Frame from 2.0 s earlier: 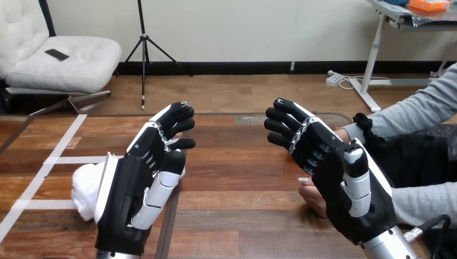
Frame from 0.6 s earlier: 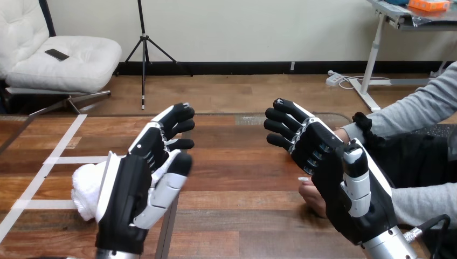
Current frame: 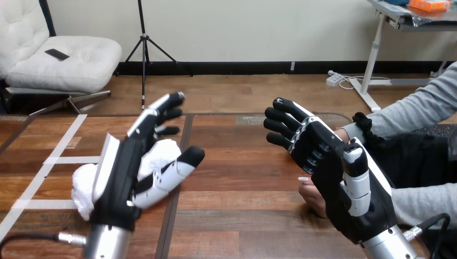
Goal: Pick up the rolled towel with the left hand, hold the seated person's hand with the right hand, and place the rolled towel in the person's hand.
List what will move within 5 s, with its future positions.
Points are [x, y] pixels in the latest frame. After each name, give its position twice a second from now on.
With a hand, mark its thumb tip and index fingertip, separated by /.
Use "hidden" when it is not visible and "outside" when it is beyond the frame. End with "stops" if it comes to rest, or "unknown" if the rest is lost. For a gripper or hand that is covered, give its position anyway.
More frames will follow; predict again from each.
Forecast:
left robot hand: [201, 150]/[183, 95] [208, 144]/[178, 86] [207, 134]/[170, 75] [204, 126]/[164, 68] [205, 124]/[166, 68] [208, 126]/[171, 72] [210, 131]/[175, 80] [209, 141]/[177, 91] [205, 154]/[177, 104] [201, 164]/[174, 113] [198, 167]/[171, 117]
right robot hand: [352, 145]/[275, 101] [353, 142]/[275, 99] [353, 140]/[275, 96] [353, 140]/[275, 95] [352, 139]/[273, 96] [353, 137]/[272, 95] [353, 136]/[271, 94] stops

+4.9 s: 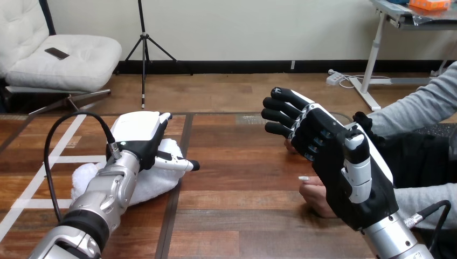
rolled white towel: [129, 177] [129, 177] [128, 178] [127, 178] [125, 178] [119, 178] [114, 178] [112, 178] [113, 177] [118, 176] [128, 176]
left robot hand: [199, 166]/[171, 116] [197, 172]/[171, 122] [195, 178]/[169, 130] [190, 183]/[166, 138] [186, 185]/[162, 140] [174, 189]/[154, 144] [168, 196]/[151, 146] [164, 196]/[148, 146] [164, 192]/[149, 143] [170, 184]/[155, 138] [182, 180]/[163, 135]
right robot hand: [354, 132]/[272, 91] [355, 132]/[273, 91] [355, 132]/[273, 91] [356, 132]/[273, 91] [356, 132]/[274, 91] [357, 132]/[274, 90] [362, 131]/[278, 90] [366, 129]/[282, 88] stops

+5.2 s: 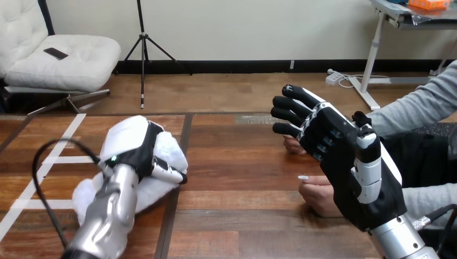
rolled white towel: [131, 177] [131, 183] [133, 188] [139, 187] [146, 182] [153, 162] [154, 156] stops
left robot hand: [186, 180]/[166, 135] [188, 180]/[164, 137] [189, 181]/[161, 138] [192, 175]/[162, 133] [196, 164]/[164, 123] [202, 142]/[166, 99] stops
right robot hand: [366, 131]/[283, 89] [363, 137]/[285, 95] [357, 140]/[284, 100] [341, 148]/[279, 111] [321, 160]/[272, 126] [317, 150]/[274, 119] [316, 147]/[277, 118] [315, 151]/[283, 126] [317, 151]/[292, 129] [321, 150]/[301, 128] [323, 149]/[311, 131]

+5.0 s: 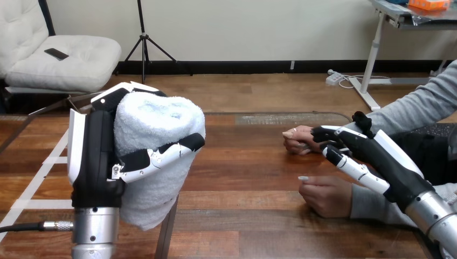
right robot hand: [323, 149]/[311, 131] [333, 151]/[322, 134] [338, 160]/[331, 139] [344, 166]/[341, 143] [346, 179]/[347, 146] [345, 195]/[349, 148] [348, 214]/[351, 151] [350, 220]/[350, 155] [351, 224]/[348, 160] [353, 226]/[347, 166] [354, 228]/[347, 172]

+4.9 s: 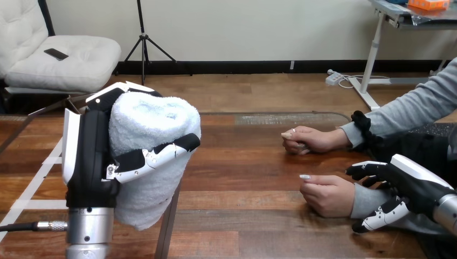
right robot hand: [353, 228]/[346, 171] [354, 229]/[348, 175] [355, 229]/[349, 178] [354, 228]/[350, 179] [355, 226]/[351, 177] [355, 225]/[353, 177] [354, 223]/[354, 177] [353, 221]/[356, 177] [352, 217]/[355, 177] stops
person's left hand: [299, 177]/[301, 188] [297, 177]/[299, 188] [294, 177]/[298, 188] [291, 178]/[296, 189] [288, 182]/[294, 191] [286, 184]/[292, 192] stops

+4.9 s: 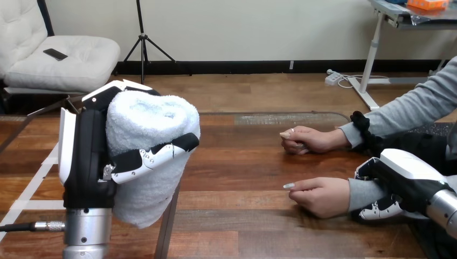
rolled white towel: [148, 156] [148, 156] [149, 156] [149, 156] [149, 157] [150, 159] [156, 161] [163, 158] [170, 155] [174, 153] [176, 148]
left robot hand: [197, 140]/[161, 95] [198, 140]/[161, 96] [198, 140]/[162, 96] [199, 140]/[162, 96] [199, 140]/[161, 96] [197, 140]/[161, 98] [199, 139]/[165, 101] [205, 135]/[172, 99] [209, 130]/[178, 97] [212, 127]/[183, 97] [213, 121]/[182, 92]
right robot hand: [352, 215]/[355, 178] [351, 215]/[356, 178] [350, 212]/[354, 176] [348, 209]/[353, 174] [348, 206]/[353, 170] [345, 203]/[352, 165] [343, 200]/[349, 162] [340, 197]/[346, 159] [338, 196]/[344, 158] [336, 195]/[344, 157] [333, 192]/[342, 156]
person's left hand: [283, 187]/[291, 195] [285, 182]/[291, 192] [284, 179]/[290, 190] [284, 174]/[290, 185] [285, 167]/[291, 178] [284, 160]/[289, 172] [281, 156]/[286, 169] [276, 154]/[281, 166] [274, 154]/[279, 167] [273, 155]/[278, 167] [272, 152]/[277, 164]

